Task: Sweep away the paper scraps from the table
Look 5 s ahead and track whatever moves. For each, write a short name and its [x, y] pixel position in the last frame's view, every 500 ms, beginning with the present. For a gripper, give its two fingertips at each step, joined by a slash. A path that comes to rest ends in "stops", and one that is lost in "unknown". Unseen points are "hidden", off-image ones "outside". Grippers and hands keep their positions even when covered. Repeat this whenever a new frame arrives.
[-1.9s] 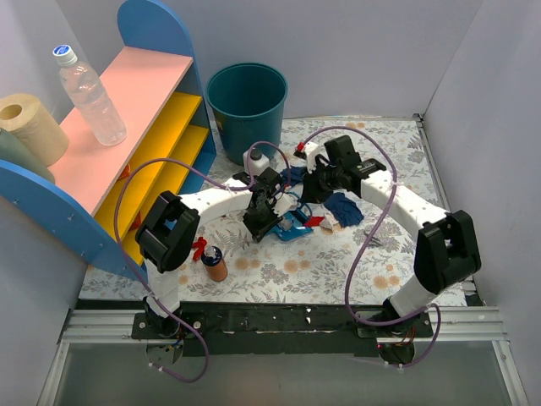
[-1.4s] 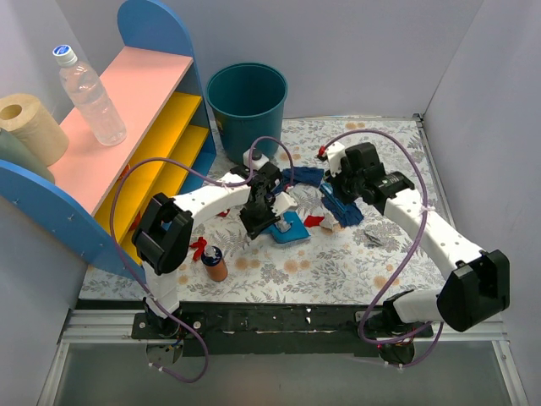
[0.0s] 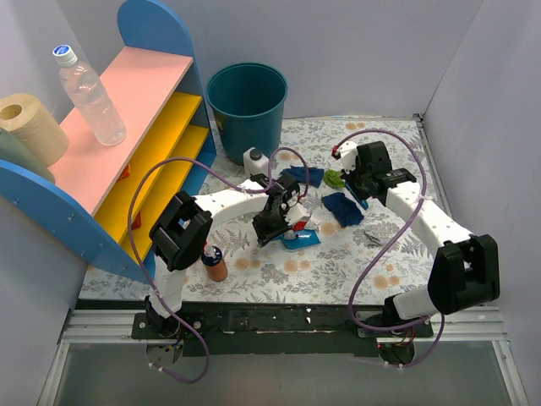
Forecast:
blue dustpan: [298, 236] [298, 234] [298, 232] [298, 232] [302, 223] [313, 185] [312, 131] [301, 110] [290, 89] [280, 77] [256, 65]
blue hand brush: [356, 195] [344, 208] [325, 220] [334, 209] [361, 196] [373, 206] [373, 214] [375, 216] [376, 218] stops
wide dark blue paper scrap: [343, 209] [334, 215] [317, 226] [314, 230] [320, 222] [333, 187] [334, 136] [321, 116] [308, 97] [298, 86] [271, 72]
small white paper scrap: [314, 222] [308, 226] [298, 233] [297, 235] [303, 229] [315, 198] [317, 152] [307, 133] [296, 115] [284, 104] [259, 91]
robot's left gripper: [262, 242]/[264, 246] [263, 239]/[265, 243] [263, 239]/[265, 243] [263, 243]/[265, 247] [269, 240]/[271, 243] [284, 212]/[286, 216] [291, 164]/[294, 167] [284, 155]/[288, 158] [270, 134]/[273, 137] [260, 122]/[264, 125] [235, 111]/[240, 113]
robot's right gripper: [357, 190]/[357, 189] [344, 207]/[344, 206] [326, 218]/[327, 218] [333, 202]/[333, 201] [372, 190]/[373, 189] [378, 198]/[379, 198] [376, 208]/[378, 207] [380, 212]/[381, 211] [381, 214]/[382, 214] stops

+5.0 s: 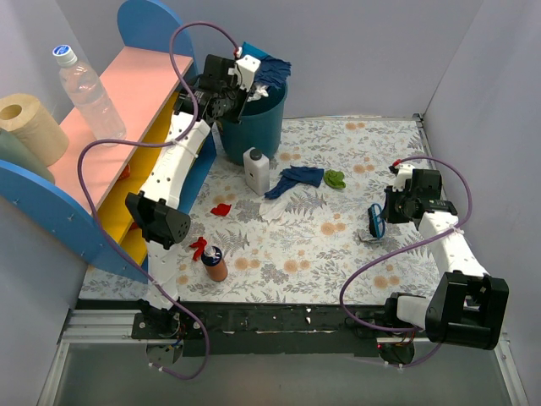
blue dustpan: [256, 65] [251, 57] [248, 61] [245, 53] [248, 56] [250, 47] [251, 33] [281, 83] [289, 129] [286, 131] [284, 136]
blue hand brush: [378, 220] [378, 220] [378, 220] [378, 220] [378, 220] [378, 220] [378, 221] [375, 222] [361, 198] [339, 197] [325, 204]
wide dark blue paper scrap: [271, 72] [265, 72] [265, 83] hidden hidden hidden hidden hidden hidden hidden hidden
long dark blue paper scrap: [296, 179] [296, 179] [296, 179] [296, 179] [296, 179] [296, 179] [296, 179] [296, 179] [296, 179] [304, 192] [314, 210]
green paper scrap: [335, 178] [335, 178] [335, 178] [335, 178] [335, 178] [335, 178] [335, 178] [335, 178] [335, 178] [342, 184] [351, 190]
robot's left gripper: [236, 111]/[240, 114] [222, 99]/[227, 102] [215, 99]/[219, 102] [211, 85]/[215, 89] [212, 80]/[214, 84] [213, 80]/[215, 85] [216, 69]/[220, 73] [245, 108]/[249, 112] [259, 164]/[263, 168] [250, 168]/[253, 171] [247, 168]/[250, 172]
robot's right gripper: [383, 215]/[384, 215] [383, 215]/[385, 215] [383, 215]/[384, 215] [383, 216]/[384, 216] [383, 215]/[384, 215] [384, 216]/[385, 216] [383, 216]/[384, 216] [380, 216]/[381, 216] [369, 193]/[370, 193] [314, 150]/[314, 150] [301, 163]/[302, 163]

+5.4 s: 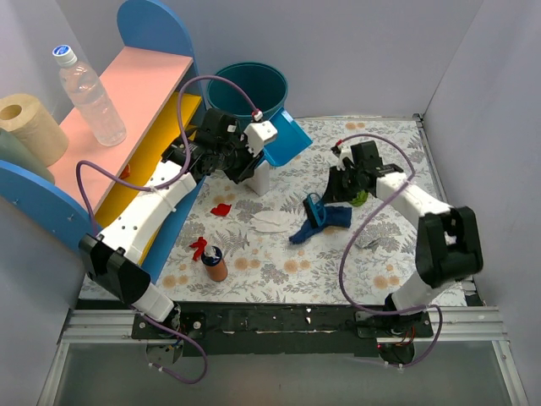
blue dustpan: [283, 140] [283, 154] [281, 159] [281, 174] [277, 204] [271, 236] [268, 255] [269, 255] [269, 257] stops
blue hand brush: [315, 209] [298, 210] [287, 218] [313, 216] [351, 216] [387, 220] [391, 234] [387, 235] [386, 237] [383, 237] [361, 236]
long dark blue paper scrap: [322, 222] [328, 232] [328, 233] [334, 232] [336, 232] [336, 232] [336, 232] [336, 232] [336, 232] [336, 232] [324, 229]
large white paper scrap: [271, 221] [271, 221] [271, 221] [298, 217] [305, 217] [305, 217] [305, 217] [305, 217] [305, 217] [305, 217] [298, 217]
grey paper scrap: [367, 242] [367, 242] [367, 242] [367, 242] [367, 242] [367, 242] [367, 242] [367, 242] [367, 242] [365, 242] [350, 243]
robot's left gripper: [250, 170]/[253, 174] [248, 186]/[250, 190] [246, 183]/[249, 188] [244, 199]/[246, 203] [238, 216]/[239, 221] [232, 237]/[232, 242] [229, 252]/[229, 257] [230, 255]/[231, 259] [230, 257]/[230, 262] stops
robot's right gripper: [323, 201]/[323, 201] [314, 194]/[314, 193] [288, 212]/[289, 212] [325, 208]/[326, 208] [351, 183]/[352, 183] [389, 211]/[390, 211] [391, 225]/[392, 225] [388, 227]/[389, 227] [387, 229]/[388, 228] [386, 229]/[387, 229] [363, 229]/[364, 228]

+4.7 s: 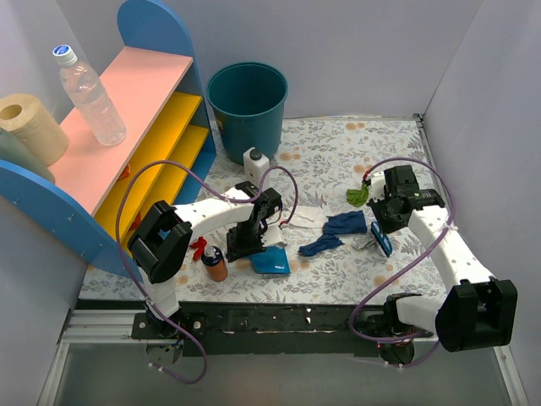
blue dustpan: [270, 257] [277, 255] [284, 250] [279, 244] [268, 233] [265, 223] [268, 221] [266, 229] [263, 239] [272, 236] [281, 229]
blue hand brush: [382, 238] [343, 233] [316, 220] [327, 196] [319, 190] [297, 199] [293, 202] [324, 195] [375, 185] [342, 199] [319, 209]
long dark blue paper scrap: [336, 232] [316, 228] [302, 229] [299, 224] [294, 219] [289, 220] [285, 222] [288, 227] [287, 230] [291, 230] [292, 225]
green paper scrap: [358, 195] hidden [358, 195] [358, 195] [358, 195] [358, 195] [358, 195] [358, 195] [358, 195] [331, 209] [311, 219]
grey paper scrap: [364, 242] [337, 245] [314, 251] stops
robot's left gripper: [230, 258]/[231, 262] [240, 258]/[241, 262] [248, 255]/[249, 259] [241, 253]/[243, 257] [226, 243]/[228, 247] [229, 234]/[232, 238] [233, 236]/[236, 240] [231, 240]/[233, 244] [223, 249]/[224, 253] [234, 244]/[236, 248] [251, 240]/[253, 244]
robot's right gripper: [382, 230]/[383, 229] [343, 227]/[344, 226] [315, 216]/[316, 215] [334, 178]/[334, 177] [321, 183]/[322, 182] [296, 194]/[297, 194] [290, 203]/[291, 202] [327, 187]/[328, 187] [376, 178]/[377, 177] [340, 194]/[341, 194] [313, 206]/[314, 206]

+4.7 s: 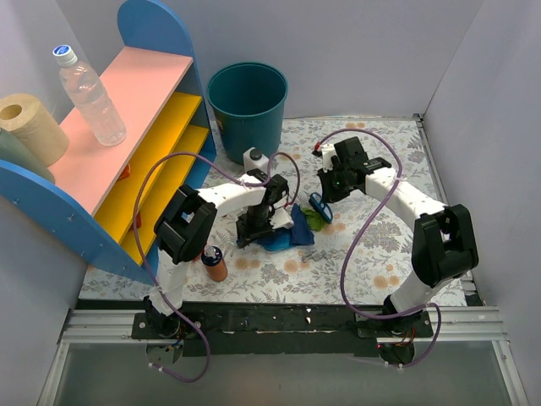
blue dustpan: [276, 234] [285, 226] [294, 217] [302, 206] [311, 187] [318, 160] [307, 135] [279, 102] [258, 76] [252, 66] [251, 62]
blue hand brush: [321, 206] [318, 210] [322, 209] [339, 200] [353, 197] [357, 204] [355, 210] [355, 212] [355, 215] [355, 222] [355, 224]
long dark blue paper scrap: [292, 229] [292, 222] [295, 214] [302, 203] [311, 183] [317, 154] [303, 126] [271, 90] [248, 62] [252, 61] [264, 85]
green paper scrap: [314, 218] [309, 219] [309, 215] [316, 204] [325, 183] [331, 150] [316, 122] [284, 89] [260, 64] [262, 68] hidden
robot's left gripper: [241, 244]/[242, 248] [252, 240]/[254, 244] [261, 230]/[263, 234] [270, 224]/[272, 227] [282, 209]/[285, 212] [288, 184]/[291, 188] [280, 162]/[283, 165] [261, 136]/[265, 139] [230, 110]/[235, 112] [219, 100]/[223, 103] [212, 77]/[214, 82]
robot's right gripper: [325, 200]/[325, 199] [311, 206]/[312, 206] [322, 200]/[323, 200] [341, 191]/[342, 191] [361, 187]/[362, 187] [361, 199]/[362, 199] [362, 200]/[363, 200] [362, 200]/[363, 199] [362, 206]/[362, 206] [362, 213]/[363, 213] [362, 216]/[363, 216]

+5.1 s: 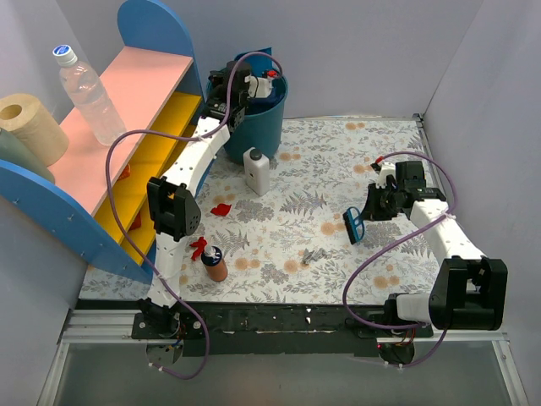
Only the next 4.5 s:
blue dustpan: [254, 67] [248, 52] [238, 40] [237, 57] [234, 67] [235, 61] [239, 61] [242, 67] [245, 70] [249, 67]
blue hand brush: [355, 224] [344, 212] [299, 208] [237, 217] [210, 229] [229, 232] [243, 218] [226, 197] [226, 207] [254, 220]
small red paper scrap: [221, 210] [221, 210] [221, 210] [221, 210] [221, 210] [221, 210] [221, 210] [221, 210] [220, 214] [247, 225]
twisted red paper scrap: [200, 248] [200, 248] [200, 248] [200, 248] [199, 248] [218, 245] [249, 236] [266, 232] [269, 232] [277, 234]
robot's left gripper: [212, 74]/[213, 79] [206, 65]/[207, 70] [200, 65]/[204, 69] [204, 101]/[209, 105] [198, 103]/[203, 106] [201, 100]/[206, 104] [211, 93]/[216, 97] [211, 98]/[216, 102] [210, 102]/[214, 106] [213, 99]/[218, 103]
robot's right gripper: [362, 216]/[363, 216] [360, 214]/[362, 214] [301, 204]/[302, 204] [236, 200]/[236, 199] [214, 221]/[215, 220] [227, 224]/[228, 224] [278, 210]/[278, 209] [237, 185]/[238, 184] [228, 194]/[229, 194] [258, 208]/[258, 207]

